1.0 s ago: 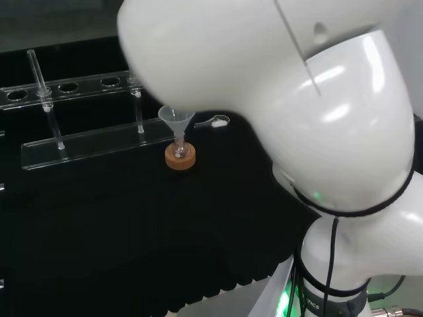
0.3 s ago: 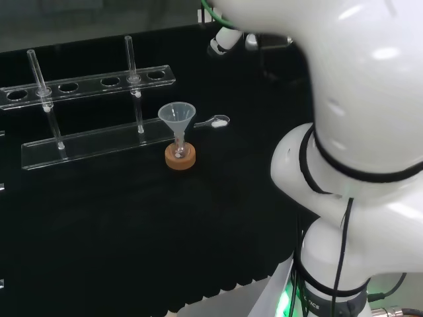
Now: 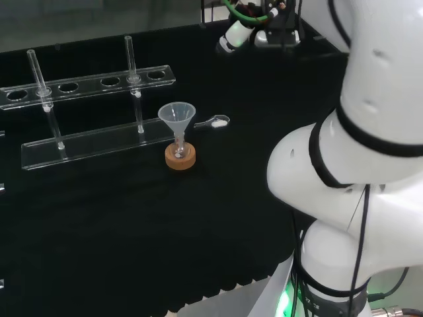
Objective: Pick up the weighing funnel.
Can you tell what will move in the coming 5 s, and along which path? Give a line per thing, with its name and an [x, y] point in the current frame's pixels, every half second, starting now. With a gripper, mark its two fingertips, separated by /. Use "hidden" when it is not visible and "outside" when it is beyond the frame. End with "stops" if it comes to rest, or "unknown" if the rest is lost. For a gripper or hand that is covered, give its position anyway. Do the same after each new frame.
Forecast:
robot gripper: [223, 54]/[218, 44] [230, 69]/[226, 60] [230, 88]/[226, 79] [225, 109]/[221, 100] [221, 124]/[219, 114] [221, 129]/[219, 118] [220, 130]/[218, 118] [220, 129]/[219, 118] stops

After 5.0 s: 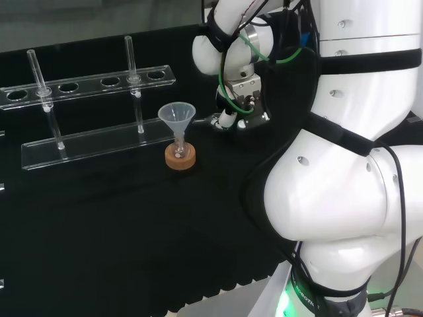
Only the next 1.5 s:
clear glass weighing funnel with white powder: [213, 120] [217, 114] [221, 107] [226, 99]
robot gripper: [217, 127]/[217, 116] [221, 121]/[221, 110] [226, 115]/[226, 103] [232, 108]/[231, 96]

